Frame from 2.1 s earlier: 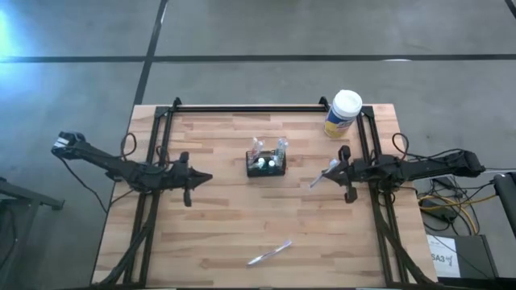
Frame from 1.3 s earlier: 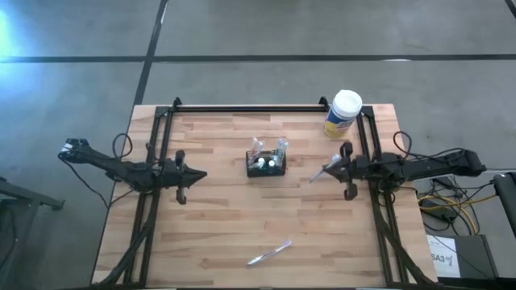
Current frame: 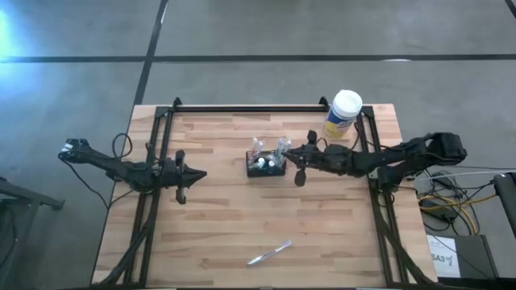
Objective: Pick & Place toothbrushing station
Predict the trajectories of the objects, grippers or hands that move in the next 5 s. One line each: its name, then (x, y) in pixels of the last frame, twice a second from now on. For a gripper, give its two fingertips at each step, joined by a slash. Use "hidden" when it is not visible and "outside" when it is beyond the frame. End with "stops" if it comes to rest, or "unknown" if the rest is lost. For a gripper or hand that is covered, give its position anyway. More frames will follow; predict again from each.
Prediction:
robot's left gripper: (208, 175)/(208, 176) (208, 175)/(208, 176) (208, 175)/(208, 176) (208, 175)/(208, 176) (208, 175)/(208, 176) (208, 175)/(208, 175) (207, 171)/(207, 172) (222, 183)/(222, 183) (258, 220)/(258, 228) (269, 237)/(271, 247) (274, 246)/(276, 256)
robot's right gripper: (282, 152)/(282, 151) (279, 156)/(279, 155) (275, 159)/(276, 158) (276, 161)/(278, 155) (287, 158)/(290, 149) (317, 175)/(316, 169) (327, 184)/(327, 184) (327, 185)/(327, 185) (326, 186)/(326, 186) (325, 182)/(325, 182) (325, 182)/(325, 182)

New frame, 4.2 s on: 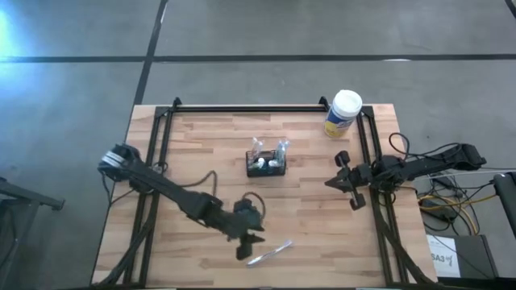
wrapped toothbrush: (270, 254) (270, 254) (270, 254) (267, 249) (257, 227) (237, 200) (206, 178) (197, 174) (193, 169) (196, 164) (219, 160)
robot's left gripper: (264, 230)/(265, 239) (276, 243)/(277, 254) (273, 247)/(275, 257) (269, 246)/(270, 254) (267, 246)/(267, 247) (238, 203)/(238, 204) (208, 178)/(207, 179) (198, 174)/(198, 175) (195, 172)/(195, 173) (204, 170)/(204, 171) (235, 147)/(235, 148)

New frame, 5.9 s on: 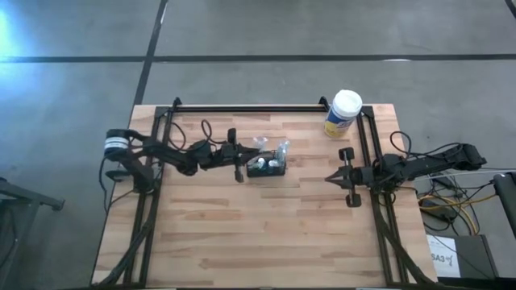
robot's left gripper: (261, 150)/(261, 151) (263, 155)/(263, 156) (259, 157)/(259, 158) (259, 153)/(260, 160) (258, 149)/(259, 157) (264, 138)/(266, 148) (266, 138)/(268, 149) (266, 138)/(267, 148) (267, 145)/(267, 145) (263, 144)/(263, 144) (250, 147)/(250, 147)

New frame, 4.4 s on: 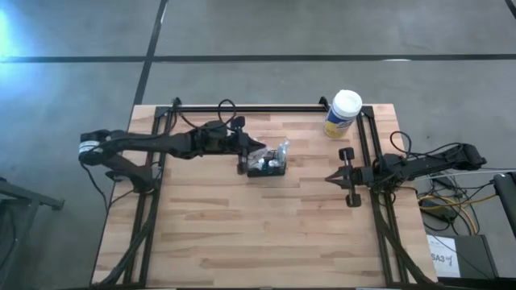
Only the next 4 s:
robot's left gripper: (265, 144)/(265, 144) (251, 145)/(251, 145) (248, 149)/(248, 149) (242, 145)/(244, 153) (218, 150)/(218, 151) (204, 156)/(204, 156) (204, 162)/(204, 162) stops
robot's right gripper: (325, 180)/(325, 180) (325, 180)/(325, 180) (325, 180)/(325, 180) (321, 172)/(321, 172) (323, 162)/(323, 162) (329, 161)/(329, 161) stops

